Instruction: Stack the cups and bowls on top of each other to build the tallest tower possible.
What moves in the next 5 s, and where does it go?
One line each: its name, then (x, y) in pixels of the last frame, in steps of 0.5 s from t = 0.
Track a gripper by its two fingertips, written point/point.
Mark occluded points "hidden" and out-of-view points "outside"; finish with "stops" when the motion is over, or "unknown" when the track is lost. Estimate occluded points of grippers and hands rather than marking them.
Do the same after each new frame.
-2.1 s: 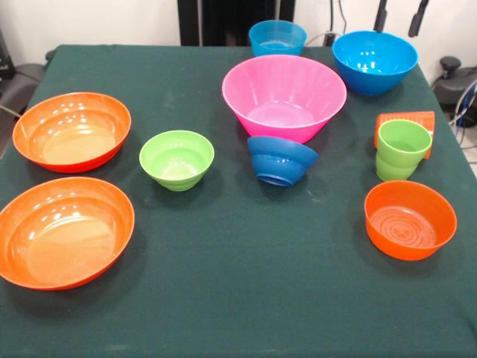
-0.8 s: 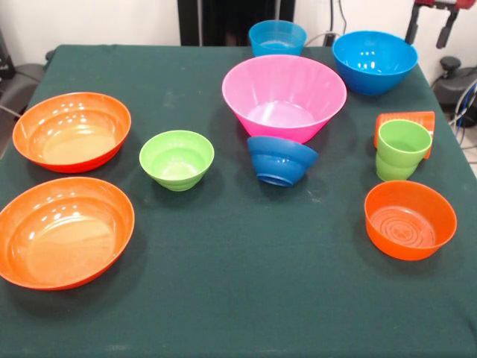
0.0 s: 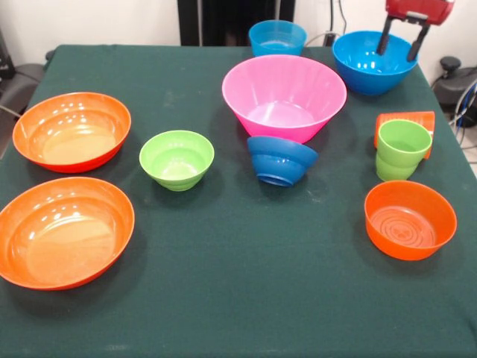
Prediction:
red robot gripper: (379, 54)/(410, 60) (364, 58)/(395, 66) (372, 57)/(403, 65) (402, 60)/(434, 65) (410, 66)/(441, 71) (391, 69)/(421, 76) (374, 72)/(404, 81) (364, 75)/(394, 84) (362, 79)/(382, 84) (364, 80)/(372, 83) (357, 78)/(376, 84)

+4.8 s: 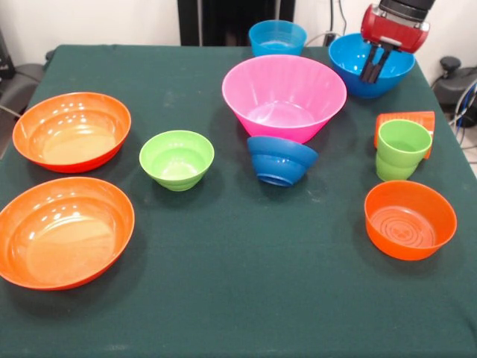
red robot gripper: (363, 80)/(371, 83) (352, 76)/(382, 86) (352, 76)/(382, 86) (353, 75)/(382, 85) (360, 63)/(390, 73) (372, 40)/(403, 50) (384, 36)/(416, 47) (386, 42)/(418, 53) (380, 55)/(410, 66) (373, 75)/(403, 86) (370, 82)/(399, 93)

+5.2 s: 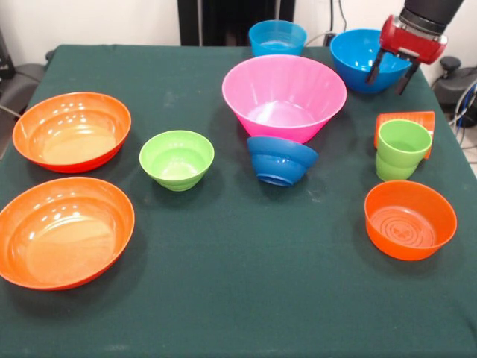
red robot gripper: (369, 83)/(398, 94) (370, 76)/(400, 87) (396, 44)/(426, 55) (425, 14)/(456, 25) (430, 1)/(463, 9) (409, 0)/(441, 4) (394, 0)/(426, 0) outside outside outside outside

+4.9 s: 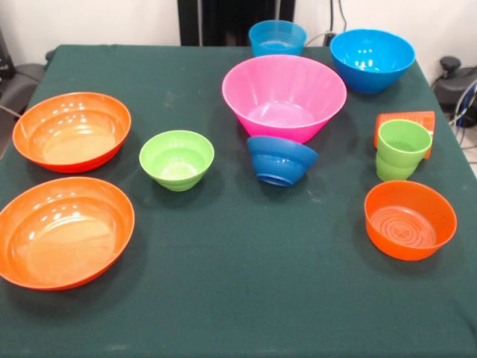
red robot gripper: outside (379, 13)/(410, 22) (376, 23)/(406, 32) (376, 28)/(406, 36) (375, 34)/(404, 42) (350, 40)/(379, 49) (297, 40)/(326, 51) (289, 30)/(319, 40) (291, 33)/(321, 42) (294, 35)/(325, 44) (283, 34)/(313, 42)

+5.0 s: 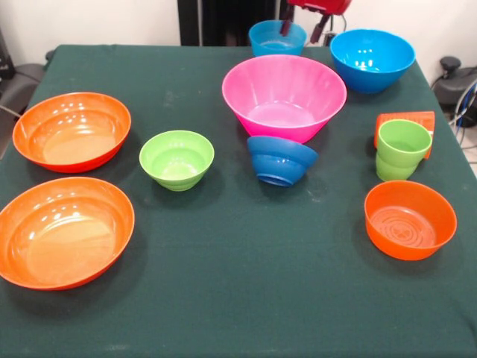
red robot gripper: (283, 34)/(313, 42) (269, 34)/(299, 42) (273, 36)/(302, 43) (307, 34)/(335, 41) (326, 32)/(355, 37) (339, 29)/(368, 35) (360, 24)/(390, 30) (386, 18)/(416, 26) (382, 20)/(414, 28) (375, 24)/(406, 33) (367, 31)/(398, 40)

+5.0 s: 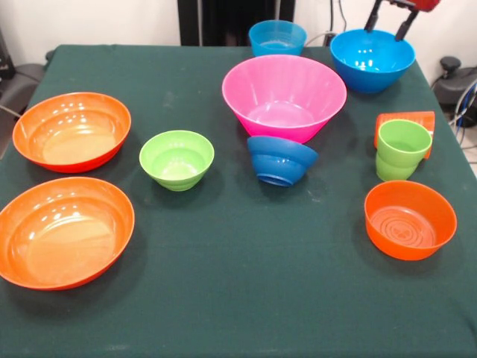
large pink bowl: (284, 98) (284, 98) (284, 98) (284, 98) (286, 94) (287, 90) (282, 78) (258, 78) (233, 74) (257, 86) (247, 89)
red robot gripper: (367, 31)/(398, 40) (347, 42)/(378, 51) (317, 50)/(349, 58) (310, 57)/(341, 64) (312, 63)/(340, 70) (313, 66)/(342, 73) (323, 68)/(334, 71) (324, 69)/(332, 71) stops

